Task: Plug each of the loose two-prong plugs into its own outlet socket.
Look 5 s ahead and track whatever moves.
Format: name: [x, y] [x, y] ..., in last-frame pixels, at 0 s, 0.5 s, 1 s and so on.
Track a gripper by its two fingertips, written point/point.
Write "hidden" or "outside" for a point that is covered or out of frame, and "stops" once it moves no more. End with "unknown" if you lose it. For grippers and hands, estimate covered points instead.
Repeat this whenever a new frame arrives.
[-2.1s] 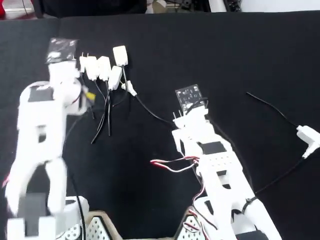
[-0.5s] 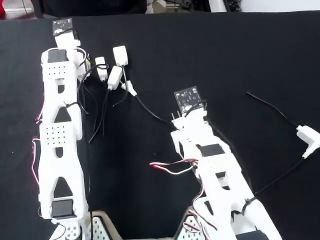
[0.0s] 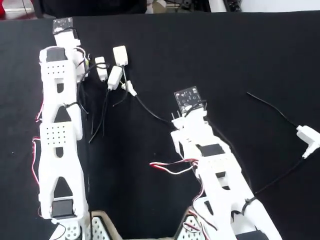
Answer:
white outlet socket with black cord: [83, 69] [85, 67] [98, 97] hidden hidden hidden [107, 163] hidden hidden hidden hidden
left gripper: [88, 65]/[77, 67] [90, 63]/[78, 64] [106, 87]/[94, 86] [109, 142]/[98, 137] [112, 167]/[102, 160] [115, 176]/[100, 162] [119, 169]/[101, 156] [114, 166]/[101, 158] [109, 181]/[99, 172] [107, 177]/[97, 168] [105, 167]/[96, 158]

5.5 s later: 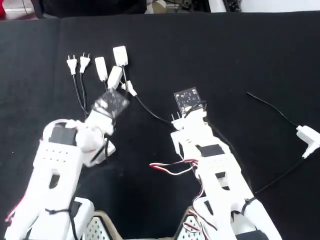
white outlet socket with black cord: [103, 153] [110, 156] [116, 159] [122, 168] stops
white two-prong plug with black cord: [179, 124] [179, 124] [179, 124] [183, 126] [184, 129] [173, 147] [166, 162] [166, 166] [165, 167] [163, 168] [161, 170]
left gripper: [104, 157]/[95, 149] [109, 163]/[100, 153] [114, 169]/[106, 157] [122, 189]/[112, 167] [124, 185]/[108, 167] [109, 171]/[89, 164] [99, 171]/[80, 167] [96, 174]/[78, 170] stops
right gripper: [177, 131]/[186, 127] [177, 131]/[186, 127] [177, 131]/[186, 127] [180, 133]/[189, 129] [181, 135]/[190, 132] [171, 153]/[180, 148] [163, 166]/[171, 160] [166, 166]/[175, 159] [170, 163]/[180, 155] [163, 168]/[174, 160] [159, 171]/[170, 164]

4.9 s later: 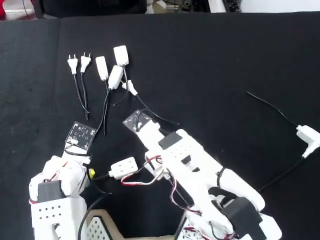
white two-prong plug with black cord: [161, 169] [160, 173] [158, 177] hidden hidden hidden hidden [175, 149] [182, 134] [180, 141] [168, 148]
right gripper: [158, 173]/[169, 165] [164, 167]/[174, 159] [169, 162]/[180, 153] [165, 168]/[176, 160] [160, 177]/[170, 169] [154, 187]/[163, 179] [163, 170]/[171, 164] [171, 148]/[180, 146] [178, 131]/[187, 133] [177, 142]/[186, 139] [168, 152]/[170, 144]

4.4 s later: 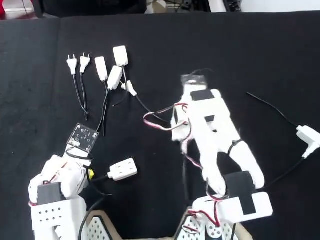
white two-prong plug with black cord: [183, 140] [170, 146] [165, 151] [164, 153] [164, 154] [164, 154] [164, 154] [165, 154] [165, 154] [175, 167] [173, 168]
right gripper: [179, 140]/[189, 139] [170, 150]/[173, 143] [166, 155]/[168, 146] [164, 152]/[171, 142] [169, 148]/[181, 142] [173, 147]/[188, 148] [161, 149]/[174, 155] [162, 150]/[173, 156] [162, 151]/[171, 156] [178, 148]/[189, 152] [169, 165]/[183, 163]

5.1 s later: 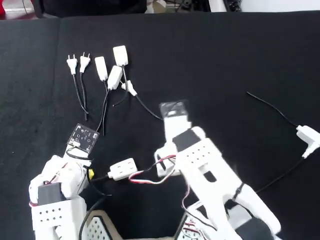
white two-prong plug with black cord: [173, 169] hidden [170, 174] [167, 169] [165, 143] [166, 153] [166, 152] [165, 151] [164, 150] [163, 148] [161, 146]
right gripper: [166, 170]/[181, 166] [166, 181]/[177, 172] [165, 175]/[172, 169] [167, 173]/[170, 164] [167, 146]/[166, 137] [169, 154]/[167, 143] [170, 152]/[173, 140] [167, 150]/[173, 144] [165, 149]/[174, 148] [163, 146]/[173, 149] [163, 143]/[171, 146]

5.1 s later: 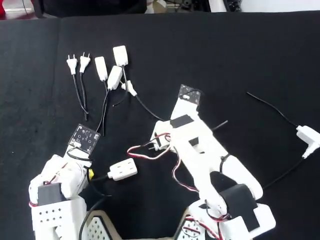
white two-prong plug with black cord: [161, 145] [159, 143] [159, 143] [166, 144] [173, 145] [180, 146] [190, 156] [187, 160] [188, 162] [189, 159] [191, 156]
right gripper: [162, 143]/[171, 146] [166, 142]/[177, 144] [162, 139]/[170, 145] [166, 142]/[174, 144] [171, 145]/[178, 143] [175, 149]/[182, 142] [186, 158]/[191, 151] [186, 152]/[193, 143] [185, 164]/[191, 156] [186, 161]/[192, 153] [187, 158]/[193, 150]

